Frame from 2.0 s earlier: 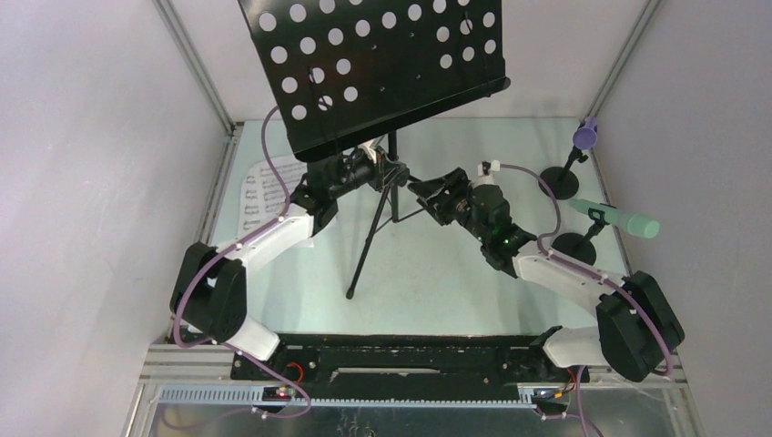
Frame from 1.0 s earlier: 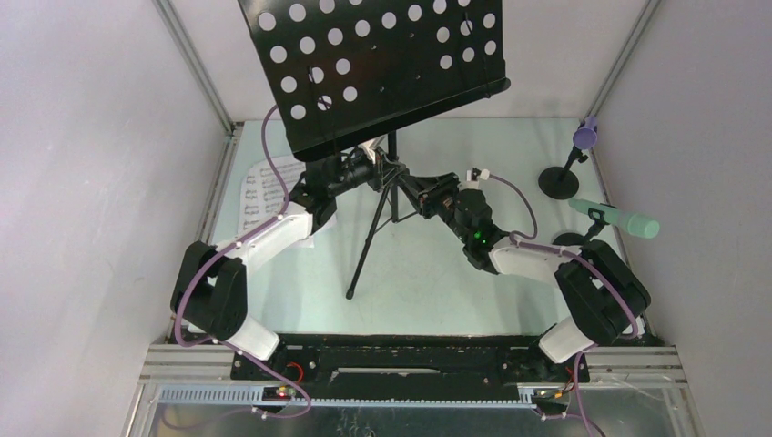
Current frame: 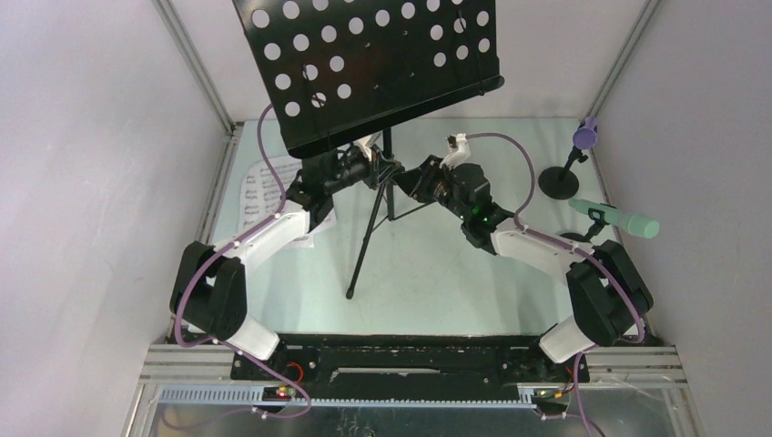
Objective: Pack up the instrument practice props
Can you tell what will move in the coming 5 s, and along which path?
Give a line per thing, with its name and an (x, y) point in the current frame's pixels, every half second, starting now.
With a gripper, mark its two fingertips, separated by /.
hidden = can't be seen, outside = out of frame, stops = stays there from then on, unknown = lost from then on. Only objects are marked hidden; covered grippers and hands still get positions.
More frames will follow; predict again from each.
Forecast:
robot's right gripper: (393, 178)/(397, 179) (392, 182)/(398, 178) (392, 183)/(394, 178) (383, 189)/(411, 166) (396, 186)/(411, 192) (402, 176)/(408, 191) (402, 175)/(406, 188) (400, 175)/(401, 181) (397, 174)/(401, 178) (399, 182)/(407, 179) (384, 201)/(385, 201)

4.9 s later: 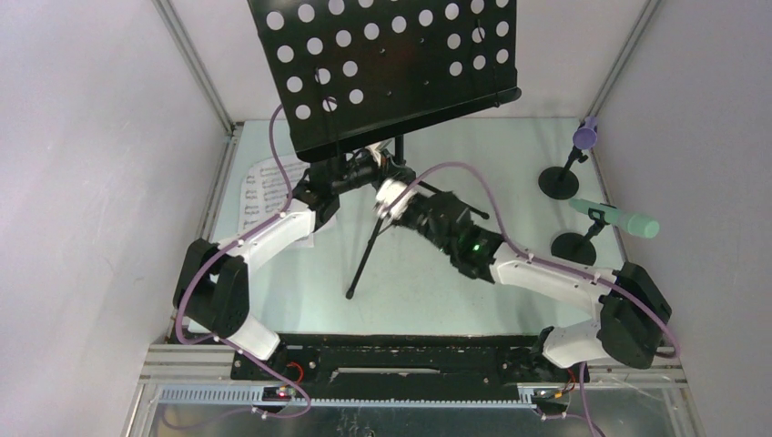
robot's right gripper: (391, 196)/(396, 189) (378, 204)/(378, 202) (422, 174)/(441, 167) (418, 181)/(428, 189) (411, 181)/(417, 193) (406, 181)/(409, 190) (404, 181)/(406, 185) (401, 183)/(407, 181) (400, 184)/(404, 178) (385, 193)/(403, 175) (408, 185)/(433, 183)

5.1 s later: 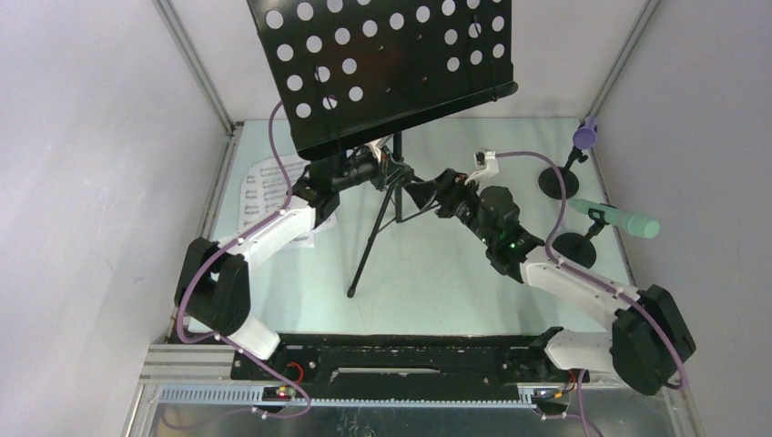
robot's left gripper: (408, 166)/(410, 167) (408, 166)/(410, 167) (408, 166)/(410, 168) (408, 166)/(410, 168) (408, 166)/(410, 167) (409, 167)/(410, 169) (410, 169)/(411, 171) (409, 167)/(411, 169) (405, 163)/(417, 172) (392, 148)/(408, 160) (370, 190)/(385, 197)
robot's right gripper: (407, 185)/(427, 188) (401, 186)/(409, 200) (406, 178)/(408, 189) (406, 180)/(406, 185) (401, 184)/(406, 185) (402, 189)/(408, 184) (404, 192)/(408, 187) (412, 205)/(435, 183) (435, 230)/(456, 214) (445, 223)/(466, 210) (438, 227)/(457, 214)

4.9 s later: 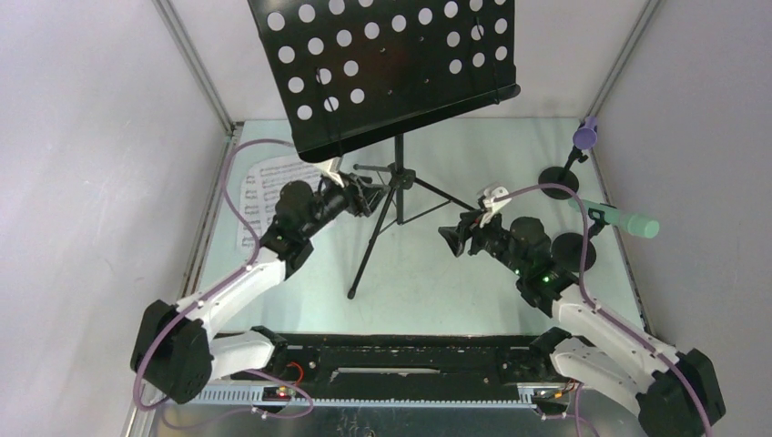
black perforated music stand: (385, 83) (385, 83) (385, 83) (388, 83) (411, 91) (424, 94) stops
robot's left gripper: (373, 178)/(389, 186) (383, 212)/(397, 220) (393, 228)/(400, 232) (395, 233)/(395, 233) (404, 227)/(404, 227) (411, 219)/(411, 219) (415, 210)/(415, 210) (404, 226)/(405, 228) (403, 227)/(403, 227) (403, 227)/(403, 228) (387, 222)/(397, 230)
robot's right gripper: (440, 228)/(459, 215) (428, 201)/(447, 184) (421, 200)/(435, 183) (426, 187)/(426, 186) (436, 206)/(439, 204) (430, 212)/(432, 210) (426, 214)/(429, 212) (426, 216)/(429, 214) (417, 219)/(434, 205) (424, 216)/(437, 207) (427, 215)/(427, 215)

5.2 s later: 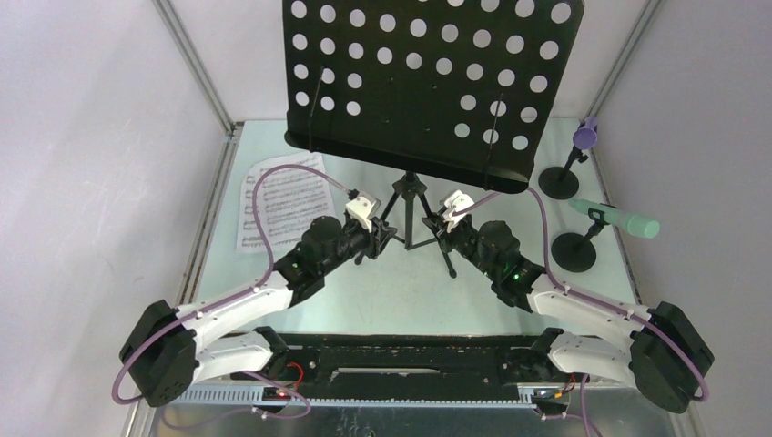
black perforated music stand: (421, 98) (419, 101) (419, 109) (426, 109) (428, 110) (429, 107) (428, 98) (433, 107) (440, 117) (455, 136) (474, 164)
robot's left gripper: (387, 222)/(395, 227) (398, 223)/(398, 223) (401, 214)/(402, 215) (375, 220)/(389, 230) (376, 210)/(392, 226) (394, 225)/(395, 226) (401, 227)/(402, 227) (414, 222)/(414, 223) (412, 235)/(412, 236) (419, 242)/(419, 243) (423, 247)/(423, 247)
robot's right gripper: (426, 216)/(426, 215) (423, 219)/(423, 219) (420, 223)/(421, 222) (427, 222)/(427, 222) (427, 223)/(427, 223) (428, 222)/(428, 222) (427, 217)/(427, 217) (423, 210)/(424, 210) (421, 225)/(421, 225) (414, 240)/(430, 224) (416, 232)/(445, 209)

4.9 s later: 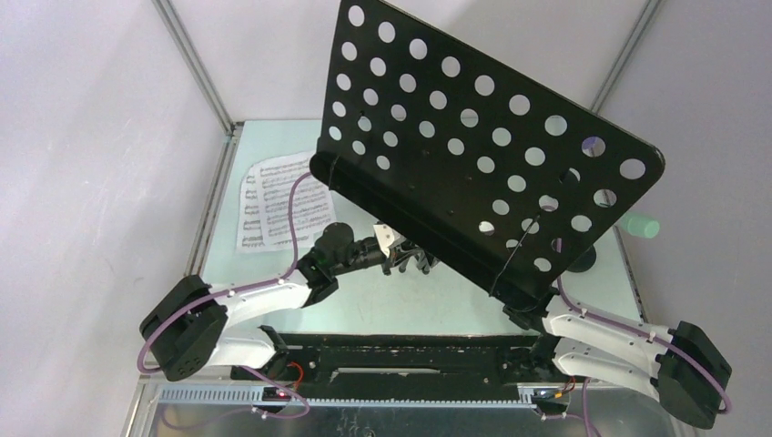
black perforated music stand: (474, 164) (473, 161) (467, 145) (465, 138) (465, 138) (466, 127) (485, 98) (466, 99) (435, 132) (427, 174) (426, 173)
robot's left gripper: (423, 247)/(423, 247) (424, 246)/(424, 246) (423, 240)/(424, 240) (422, 239)/(422, 239) (424, 239)/(425, 242) (418, 228)/(433, 260) (432, 239)/(450, 265) (428, 252)/(439, 264) (398, 264)/(412, 272) (382, 266)/(397, 271) (390, 260)/(405, 265)
robot's right gripper: (416, 232)/(446, 210) (415, 228)/(443, 206) (421, 247)/(447, 220) (410, 225)/(438, 204) (407, 213)/(424, 200) (405, 206)/(423, 194) (411, 202)/(429, 196) (403, 209)/(419, 206) (387, 219)/(401, 222) (384, 231)/(397, 239) (397, 221)/(413, 231)

